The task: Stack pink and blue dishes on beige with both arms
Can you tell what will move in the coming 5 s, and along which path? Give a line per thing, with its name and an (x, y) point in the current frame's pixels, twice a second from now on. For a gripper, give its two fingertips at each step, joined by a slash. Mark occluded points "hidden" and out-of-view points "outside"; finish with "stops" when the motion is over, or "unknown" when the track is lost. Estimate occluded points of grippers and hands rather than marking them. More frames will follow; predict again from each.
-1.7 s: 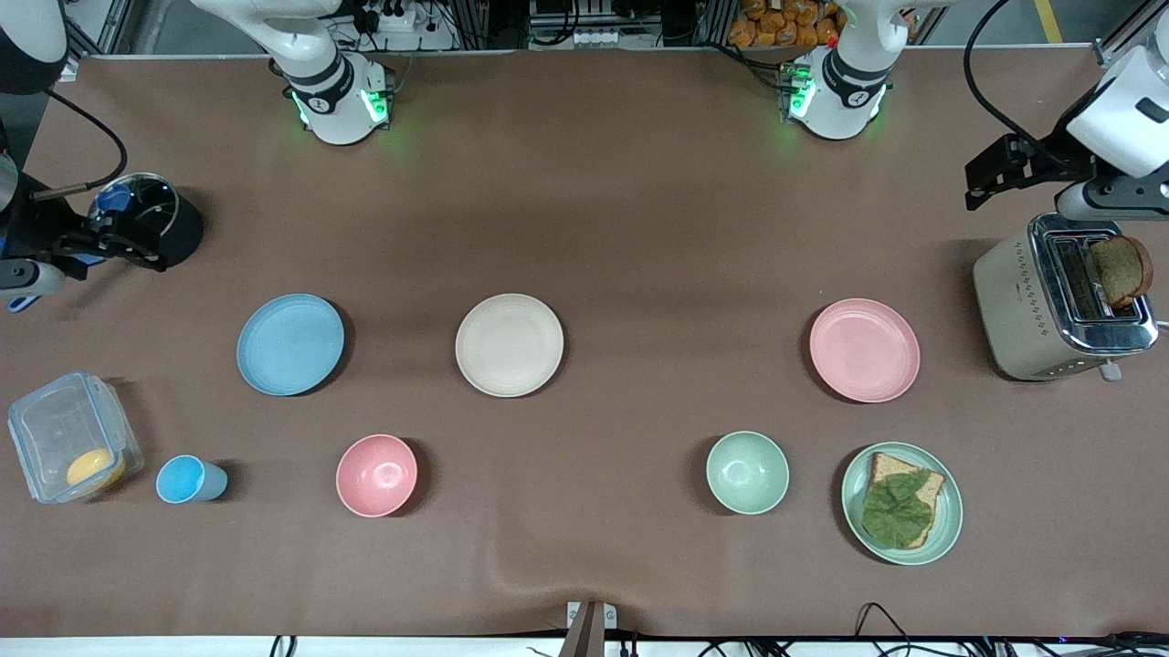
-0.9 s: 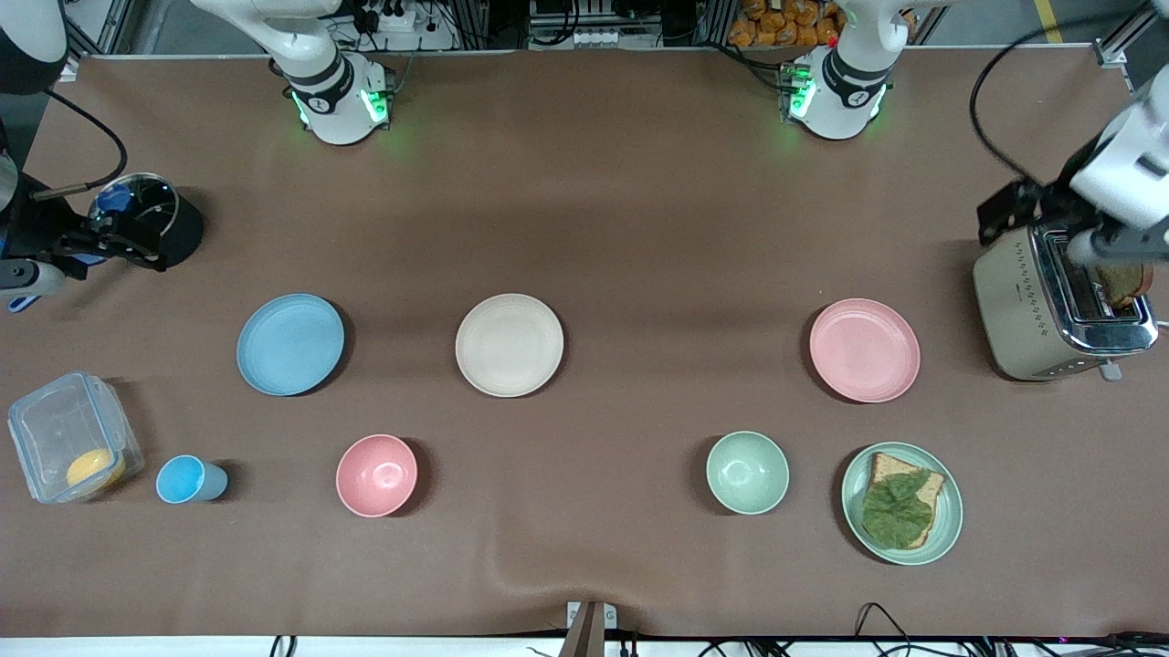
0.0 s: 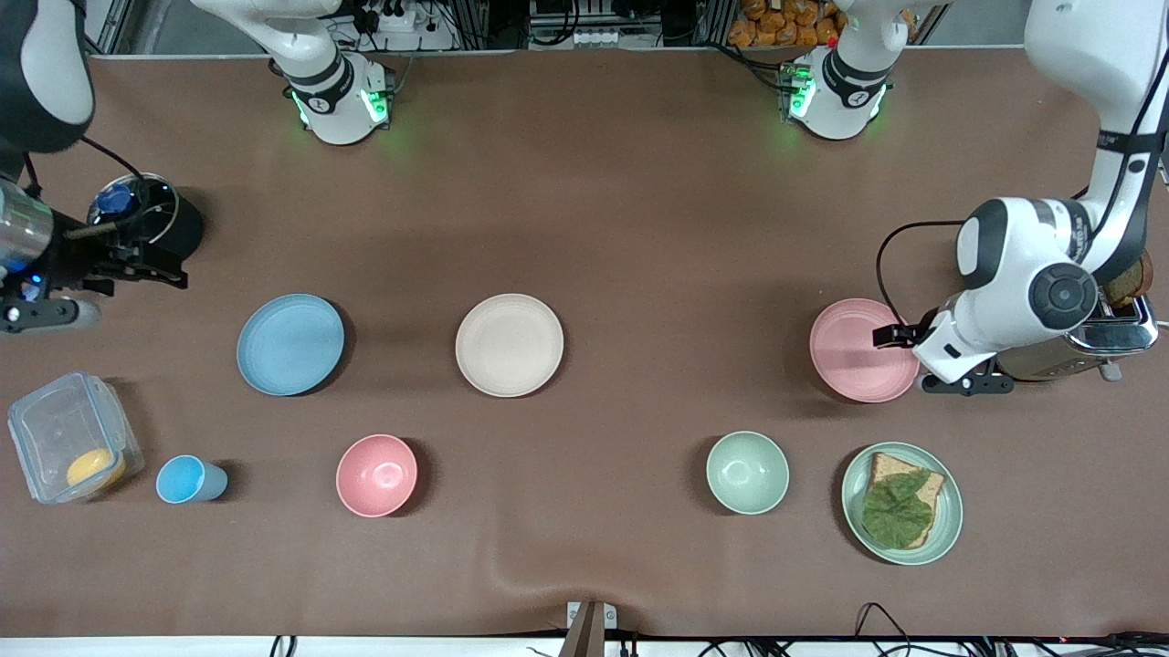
pink plate: (864, 350) (864, 350) (864, 350) (868, 353) (855, 360) (829, 368) (777, 361) (648, 327) (570, 316) (531, 322) (510, 330)
blue plate: (290, 345) (290, 345) (290, 345) (290, 345) (290, 345) (290, 345) (276, 345) (248, 345) (240, 346) (247, 348) (257, 345)
robot's left gripper: (882, 344)/(934, 344) (885, 353)/(934, 353) (898, 354)/(945, 353) (905, 356)/(927, 356) (913, 359)/(921, 359) (885, 365)/(888, 365) (838, 365)/(841, 365) (702, 330)/(705, 330) (597, 296)/(600, 296) (569, 313)/(572, 313) (558, 325)/(561, 325)
robot's right gripper: (116, 289)/(184, 282) (175, 333)/(232, 328) (183, 351)/(231, 349) (218, 349)/(256, 348) (241, 347)/(252, 346) (243, 347)/(246, 346) (223, 344)/(225, 344) (188, 354)/(190, 353) (182, 354)/(184, 353) (191, 356)/(193, 355) (199, 354)/(201, 353)

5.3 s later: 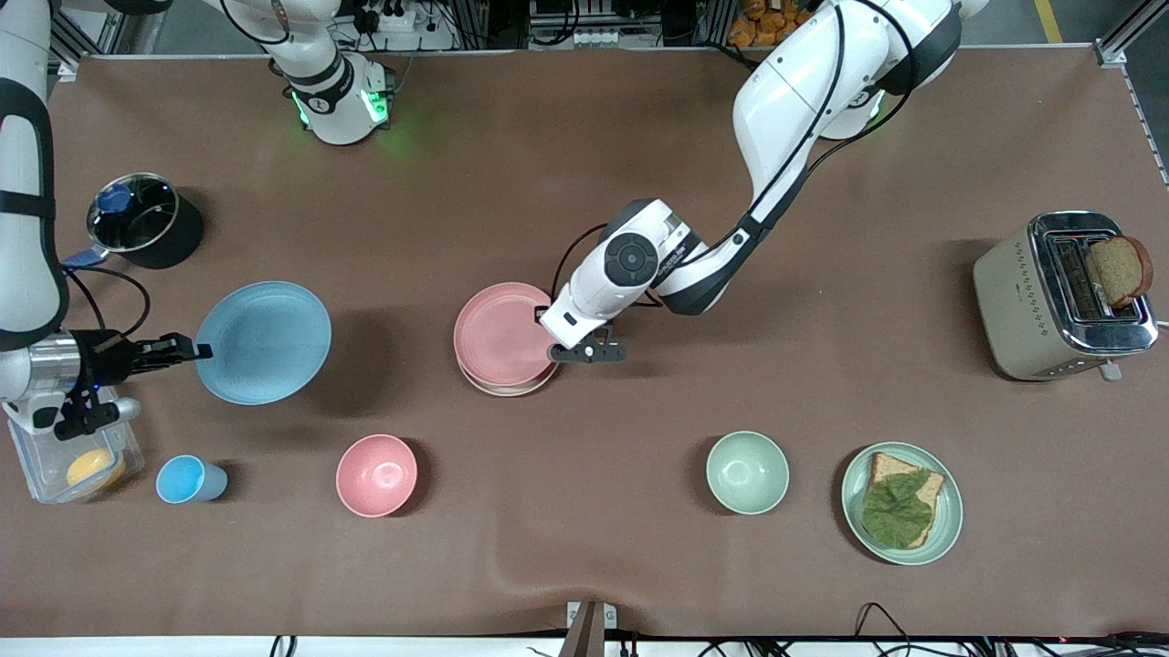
blue plate: (263, 341) (294, 338) (320, 339) (346, 339) (426, 350) (487, 345) (506, 341) stops
robot's left gripper: (556, 328)/(558, 328) (556, 335)/(559, 335) (553, 337)/(561, 337) (570, 351)/(615, 349) (764, 322)/(832, 321) (847, 278)/(922, 277) (882, 254)/(961, 249) (884, 239)/(963, 233) (894, 236)/(973, 229) (898, 233)/(978, 225) (909, 229)/(990, 224)
robot's right gripper: (208, 352)/(210, 351) (239, 351)/(241, 350) (262, 348)/(264, 348) (290, 351)/(292, 350) (373, 361)/(375, 361) (433, 356)/(435, 355) (447, 350)/(459, 345) (402, 368)/(446, 348) (273, 352)/(333, 332) (126, 291)/(202, 276) (84, 261)/(157, 251)

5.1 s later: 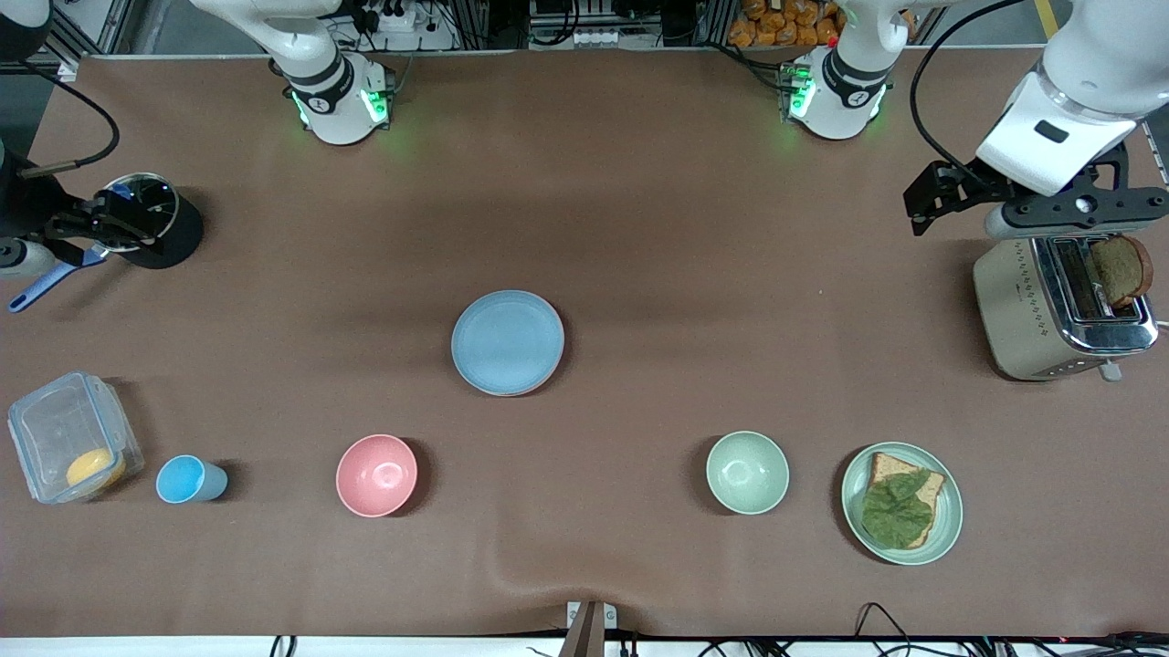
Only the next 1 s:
robot's left gripper: (919, 230)/(1000, 225) (924, 220)/(1006, 214) (959, 211)/(1040, 206)

